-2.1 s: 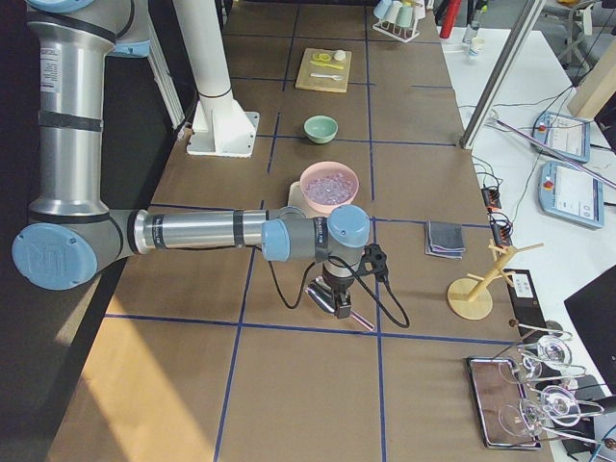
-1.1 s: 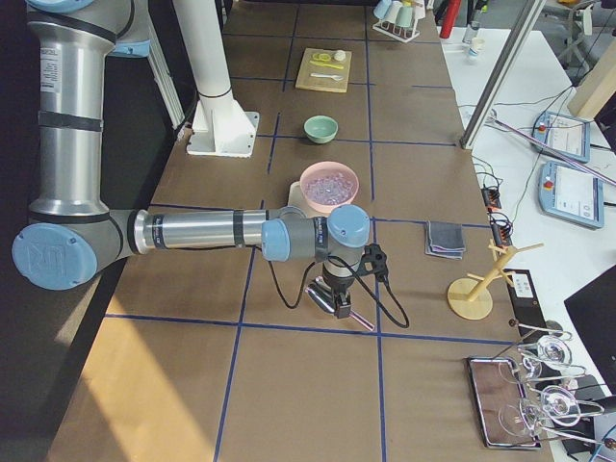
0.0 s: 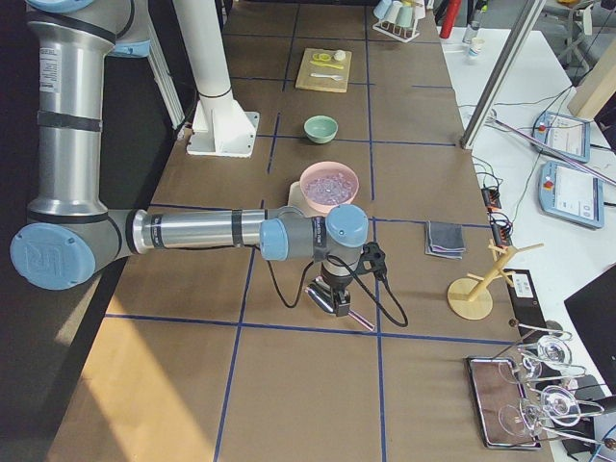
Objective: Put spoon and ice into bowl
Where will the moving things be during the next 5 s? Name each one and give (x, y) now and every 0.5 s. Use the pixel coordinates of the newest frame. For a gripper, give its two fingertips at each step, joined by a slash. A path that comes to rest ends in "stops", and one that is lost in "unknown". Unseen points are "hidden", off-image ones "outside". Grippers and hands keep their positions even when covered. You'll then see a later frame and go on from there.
white plastic spoon: (327, 76) (327, 76) (327, 76) (327, 76) (327, 76) (327, 76) (327, 76) (327, 76) (325, 79) (319, 86) (313, 93)
robot's left gripper: (339, 8)/(334, 15) (339, 33)/(334, 40) (334, 59)/(328, 67) (329, 70)/(324, 78) (329, 72)/(324, 79) (328, 73)/(324, 80) (328, 74)/(325, 80) (327, 75)/(325, 79) (326, 77)/(326, 78) (327, 79)/(327, 80) (312, 95)/(312, 97)

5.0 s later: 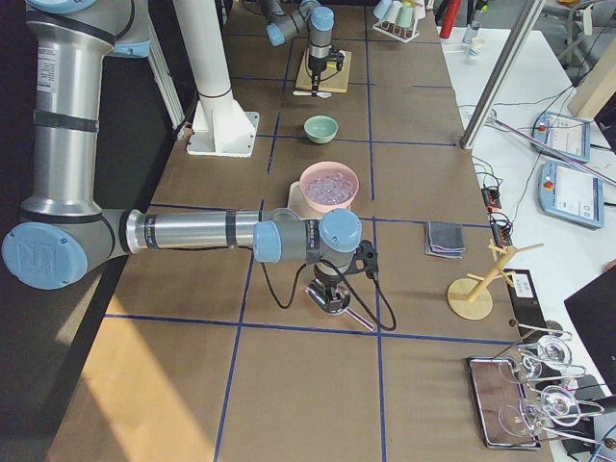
white plastic spoon: (313, 93) (312, 105) (310, 117) (311, 124) (313, 129) (313, 129) (313, 129) hidden hidden hidden hidden
robot's left gripper: (311, 96)/(311, 98) (309, 116)/(309, 119) (310, 122)/(310, 124) (314, 126)/(314, 128) (315, 125)/(315, 131) (321, 117)/(321, 126) (327, 88)/(327, 95) (328, 66)/(326, 72) stops
robot's right gripper: (322, 272)/(329, 303) (321, 271)/(328, 303) (322, 271)/(328, 302) (321, 271)/(328, 302) (321, 271)/(328, 303) (326, 257)/(331, 288) (333, 189)/(332, 215) (327, 173)/(327, 194) (326, 171)/(326, 190) (326, 176)/(326, 192) (326, 178)/(326, 193)

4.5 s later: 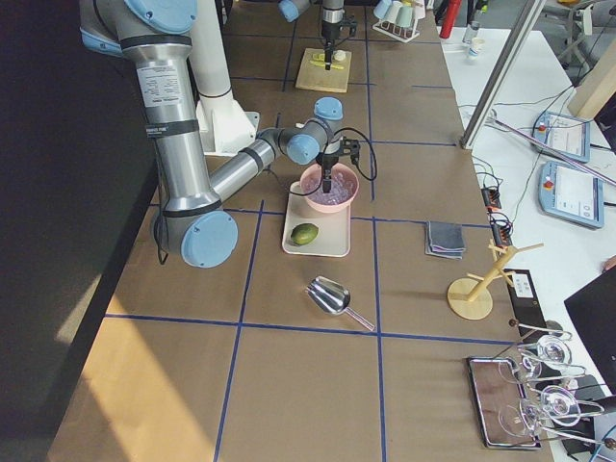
clear ice cube: (326, 191) (326, 190) (326, 190) (323, 172) (316, 138) (317, 130) hidden hidden hidden hidden hidden
robot's left gripper: (327, 64)/(326, 71) (327, 65)/(325, 71) (327, 63)/(325, 71) (327, 61)/(325, 71) (328, 60)/(326, 70) (327, 60)/(325, 70) (327, 60)/(325, 70) (327, 60)/(325, 70) (332, 54)/(328, 64) (341, 31)/(336, 41) (352, 5)/(346, 13)
robot's right gripper: (326, 175)/(326, 192) (326, 178)/(326, 193) (326, 185)/(326, 191) (327, 170)/(327, 175) (318, 134)/(317, 138) (320, 124)/(319, 129) (321, 125)/(320, 130) (323, 118)/(319, 132) (333, 122)/(327, 141) (343, 167)/(340, 191) (339, 218)/(343, 245)

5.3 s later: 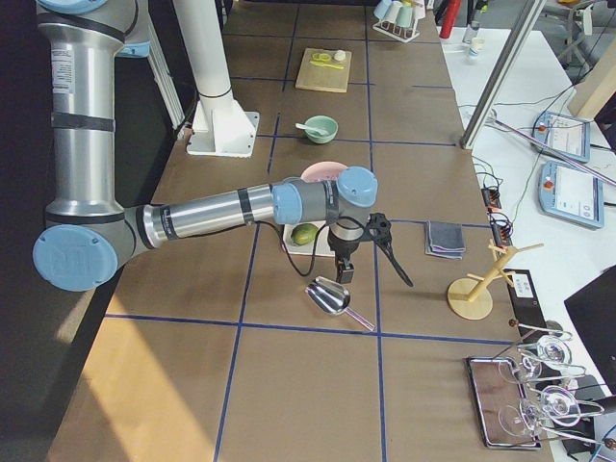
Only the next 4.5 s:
robot's left gripper: outside/(348, 3) outside/(349, 1) outside/(345, 2) outside/(338, 1) outside outside stops
robot's right gripper: (334, 250)/(340, 279) (328, 278)/(336, 310) (329, 281)/(336, 314) (329, 284)/(335, 317) (327, 288)/(333, 321) (327, 289)/(332, 322) (326, 289)/(332, 322) (326, 289)/(331, 322) (327, 288)/(332, 320) (329, 284)/(335, 317)

